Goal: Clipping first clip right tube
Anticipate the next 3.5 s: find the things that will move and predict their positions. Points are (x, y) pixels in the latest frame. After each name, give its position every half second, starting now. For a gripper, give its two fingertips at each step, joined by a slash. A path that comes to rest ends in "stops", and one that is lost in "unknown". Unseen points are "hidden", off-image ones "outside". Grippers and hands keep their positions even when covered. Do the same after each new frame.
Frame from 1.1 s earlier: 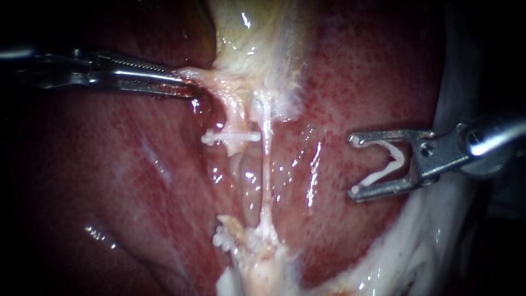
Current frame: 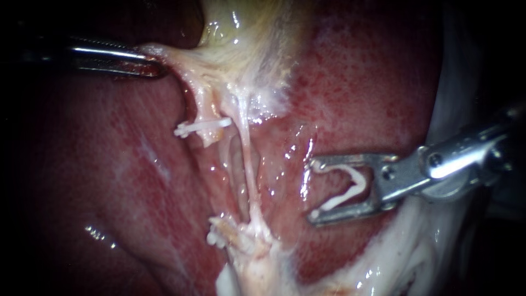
white surgical clip: (343, 187) (316, 192) (289, 196) (272, 203) (265, 214) (264, 216) (261, 211) (254, 206)
right gripper: (311, 164)/(311, 218) (289, 171)/(285, 220) (266, 177)/(259, 222) (246, 186)/(241, 229) (233, 198)/(232, 242) (230, 201)/(232, 244) (227, 201)/(229, 232) (222, 204)/(223, 217)

